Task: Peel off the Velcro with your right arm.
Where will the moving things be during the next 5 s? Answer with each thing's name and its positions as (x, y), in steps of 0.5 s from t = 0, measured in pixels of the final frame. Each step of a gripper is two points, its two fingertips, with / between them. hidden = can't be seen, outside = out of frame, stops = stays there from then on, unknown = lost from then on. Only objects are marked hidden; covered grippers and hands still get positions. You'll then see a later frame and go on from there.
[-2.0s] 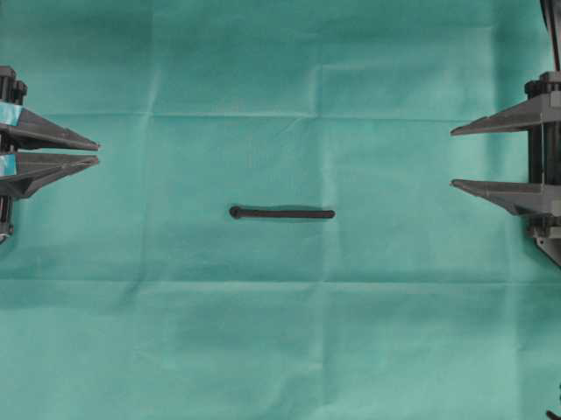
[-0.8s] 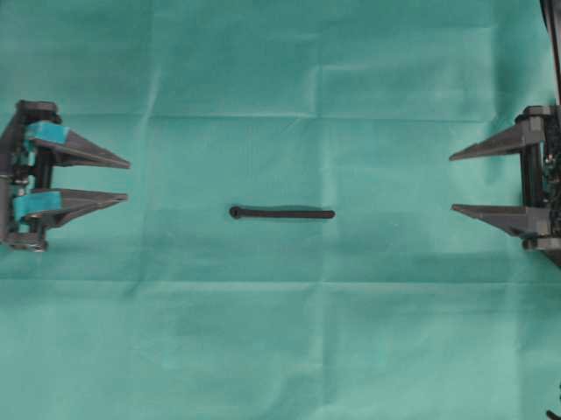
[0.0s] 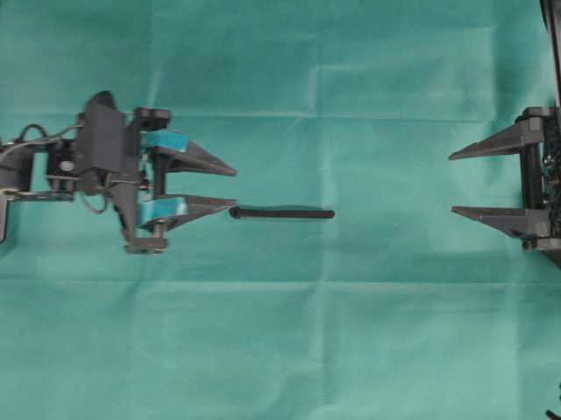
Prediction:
black Velcro strap: (281, 213) (281, 213) (281, 213) (281, 213) (281, 213) (282, 214) (284, 215) (293, 216) (295, 219) (288, 217) (285, 213)
robot's left gripper: (239, 175)/(238, 208) (268, 177)/(268, 209) (270, 196)/(270, 226) (281, 205)/(282, 233) (288, 210)/(288, 237) (291, 208)/(292, 234) (293, 216)/(293, 222) (303, 214)/(303, 220) (303, 225)/(304, 230) (288, 216)/(289, 221) (289, 212)/(290, 216)
robot's right gripper: (463, 205)/(459, 161) (463, 206)/(460, 162) (463, 206)/(460, 163) (463, 206)/(460, 163) (463, 207)/(460, 164) (463, 207)/(460, 164) (463, 207)/(460, 164) (461, 208)/(458, 164) (440, 213)/(436, 166) (407, 216)/(402, 170) (382, 211)/(377, 166)

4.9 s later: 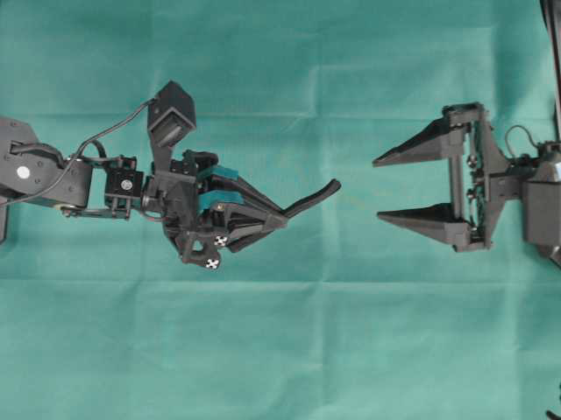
robot's left gripper: (288, 214)/(289, 218) (287, 206)/(288, 210) stops
robot's right gripper: (387, 209)/(382, 165) (373, 206)/(369, 176) (367, 193)/(365, 177) (356, 191)/(354, 175) (351, 188)/(349, 172) (348, 189)/(346, 173) (348, 190)/(347, 174) (352, 186)/(351, 170) (350, 187)/(348, 171) stops

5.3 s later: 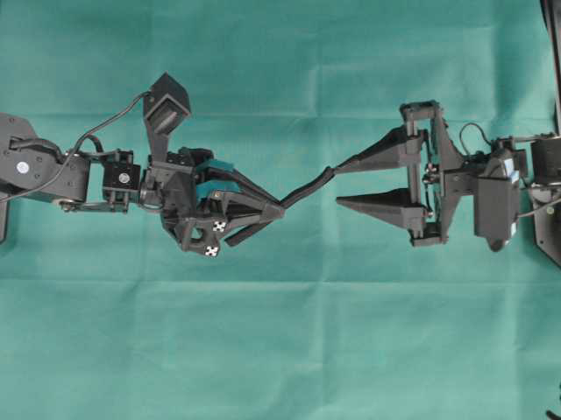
black Velcro strap: (281, 206) (281, 206) (280, 206) (280, 207) (280, 207) (278, 198) (276, 188) (276, 186) (276, 184) (275, 181) (274, 179)
robot's left gripper: (284, 204)/(285, 208) (284, 204)/(285, 208) (284, 203)/(285, 206) (284, 203)/(285, 206) (284, 202)/(285, 206) (280, 192)/(282, 195) (277, 180)/(278, 183) (278, 178)/(279, 181) stops
robot's right gripper: (345, 191)/(344, 175) (341, 192)/(339, 176) (340, 191)/(339, 182) (339, 188)/(339, 186) (339, 188)/(339, 186) (340, 193)/(340, 192) (342, 202)/(342, 201) (338, 204)/(338, 204) (322, 206)/(322, 206) (313, 177)/(313, 177) (304, 162)/(304, 162)

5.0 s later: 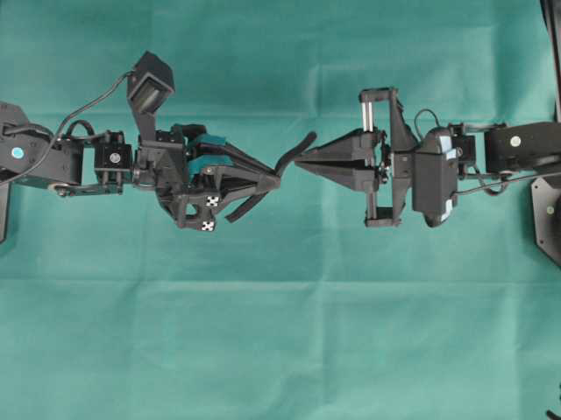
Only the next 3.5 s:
black Velcro strap: (274, 178) (278, 176) (281, 174) (283, 173) (283, 178) (283, 182) (282, 187) (284, 188)
robot's right gripper: (304, 161)/(304, 161) (302, 168)/(302, 168) (298, 188)/(298, 188) (280, 193)/(280, 193) (269, 213)/(269, 213) (266, 238)/(266, 238) (270, 253)/(270, 253) (279, 249)/(279, 249)

